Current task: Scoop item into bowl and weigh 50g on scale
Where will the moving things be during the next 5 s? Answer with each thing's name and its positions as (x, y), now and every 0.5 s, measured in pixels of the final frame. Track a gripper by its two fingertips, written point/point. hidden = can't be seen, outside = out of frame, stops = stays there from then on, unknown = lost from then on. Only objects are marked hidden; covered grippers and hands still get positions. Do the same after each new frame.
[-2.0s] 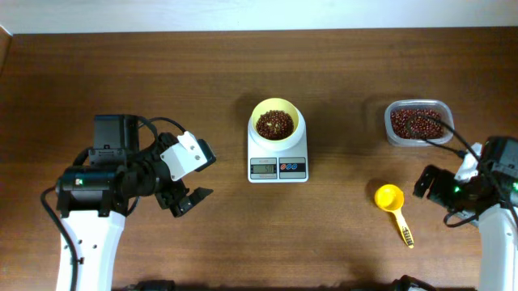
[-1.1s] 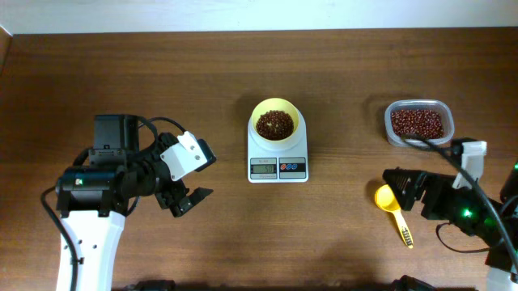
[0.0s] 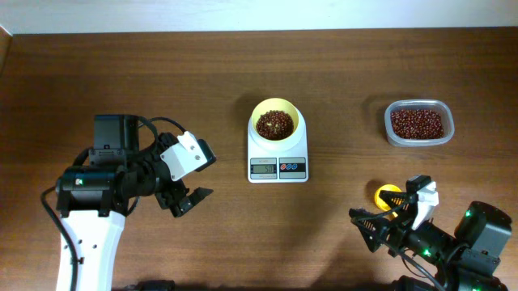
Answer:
robot's right gripper: (353, 209)/(380, 192) (353, 214)/(390, 189) (357, 193)/(398, 175) (359, 184)/(400, 167) (361, 182)/(403, 166) (368, 181)/(410, 171) stops

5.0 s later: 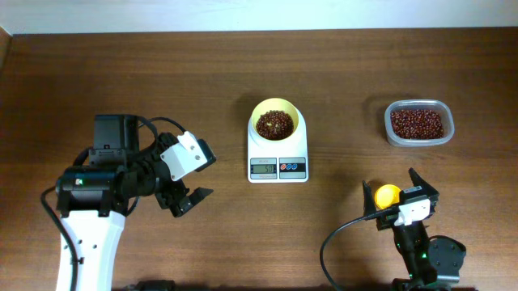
robot's left gripper: (190, 151)/(211, 191) (189, 159)/(216, 191) (150, 217)/(198, 239) (138, 250)/(192, 269) (140, 214)/(191, 228) (149, 168)/(196, 179) (159, 172)/(201, 181) (157, 173)/(199, 181) (151, 174)/(194, 179) stops

